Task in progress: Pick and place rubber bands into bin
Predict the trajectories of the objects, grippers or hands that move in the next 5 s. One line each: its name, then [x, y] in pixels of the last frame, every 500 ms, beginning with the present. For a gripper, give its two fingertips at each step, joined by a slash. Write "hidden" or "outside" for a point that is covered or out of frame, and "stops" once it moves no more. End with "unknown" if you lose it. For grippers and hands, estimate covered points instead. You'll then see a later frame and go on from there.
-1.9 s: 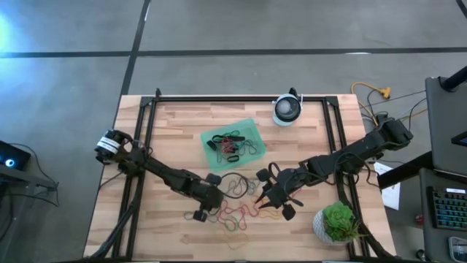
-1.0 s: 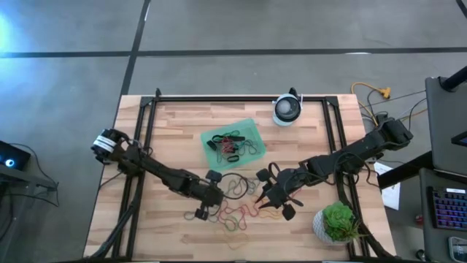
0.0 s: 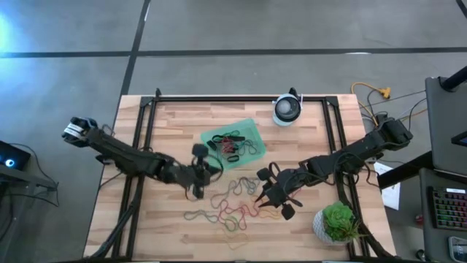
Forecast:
yellow rubber band: [214, 175] [221, 148] [228, 150] stops
robot's left gripper: [221, 169]/[221, 169] [221, 142]/[221, 142] [224, 142]/[224, 143] [219, 157]/[219, 162] [208, 198]/[207, 201] stops
robot's right gripper: [258, 206]/[256, 203] [258, 206]/[256, 203] [258, 206]/[256, 202] [260, 203]/[259, 200] [265, 199]/[264, 196] [259, 202]/[258, 199] [257, 201]/[256, 197] stops

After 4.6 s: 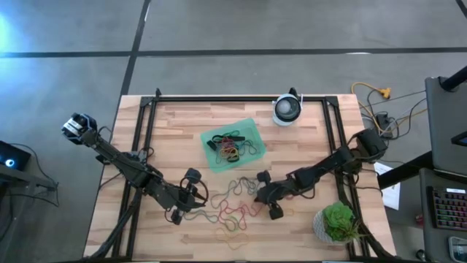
red rubber band: [253, 208] [252, 205] [254, 200] [250, 198] [243, 166] [239, 141] [240, 140] [242, 144] stops
robot's right gripper: [255, 201]/[255, 201] [254, 199]/[254, 199] [262, 191]/[262, 191] [252, 192]/[252, 192] [236, 163]/[236, 163] [236, 128]/[236, 128] [241, 133]/[241, 132] [244, 154]/[243, 148] [257, 189]/[255, 184] [261, 201]/[260, 198] [262, 202]/[261, 199]

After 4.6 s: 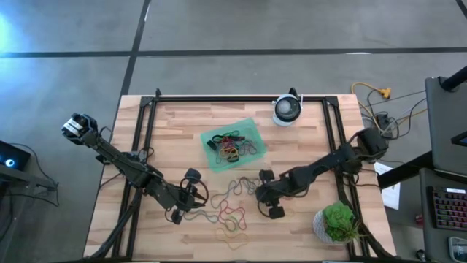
yellow rubber band: hidden hidden hidden hidden hidden hidden [257, 192] [251, 172] [245, 153] [243, 148] [244, 150]
robot's right gripper: [261, 201]/[260, 198] [261, 203]/[261, 199] [260, 206]/[259, 203] [258, 209]/[257, 206] [259, 209]/[259, 209] [260, 205]/[260, 205] [255, 187]/[255, 187] [244, 150]/[244, 150] [244, 135]/[244, 135] [242, 140]/[244, 133] [248, 179]/[246, 172]

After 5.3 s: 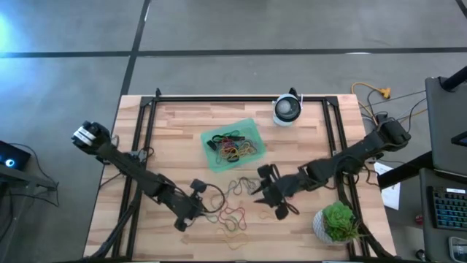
green rubber band: [201, 216] [201, 216] [201, 216] [201, 216] [201, 216] [202, 215] [209, 201] [214, 166] [220, 147] [224, 145] [225, 146]
robot's left gripper: [207, 211]/[206, 214] [210, 216]/[209, 219] [210, 216]/[209, 219] [208, 215]/[207, 218] [207, 217]/[207, 217] [208, 217]/[208, 217] [215, 198]/[215, 198] [219, 160]/[219, 160] [219, 135]/[219, 135] [222, 138]/[222, 138] [224, 142]/[224, 142]

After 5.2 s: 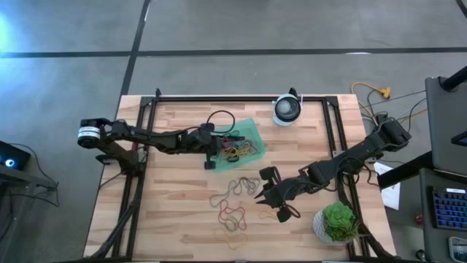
red rubber band: [287, 192] [287, 192] [287, 192] [287, 192] [287, 192] [287, 192] [285, 192] [280, 195] [268, 196] [253, 184] [244, 148]
robot's left gripper: [225, 145]/[225, 145] [225, 143]/[225, 147] [219, 158]/[219, 163] [210, 190]/[208, 195] stops
robot's right gripper: [256, 202]/[255, 199] [256, 202]/[255, 199] [268, 204]/[267, 201] [273, 195]/[272, 191] [277, 191]/[277, 186] [278, 192]/[278, 187] [280, 190]/[280, 188] [274, 193]/[274, 193] [264, 194]/[264, 194] [251, 180]/[251, 180] [241, 140]/[241, 140]

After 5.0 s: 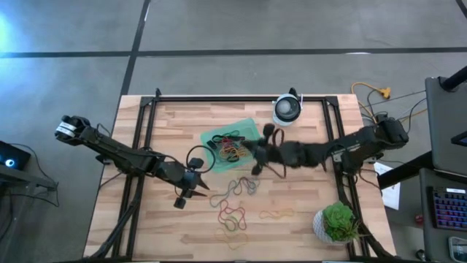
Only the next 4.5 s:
robot's right gripper: [241, 143]/[241, 143] [245, 126]/[245, 126] [245, 129]/[245, 129] [243, 149]/[243, 143] [260, 204]/[257, 198] [272, 230]/[270, 226] [268, 223]/[267, 220] [257, 206]/[256, 203] [250, 204]/[249, 201] [249, 204]/[249, 202]

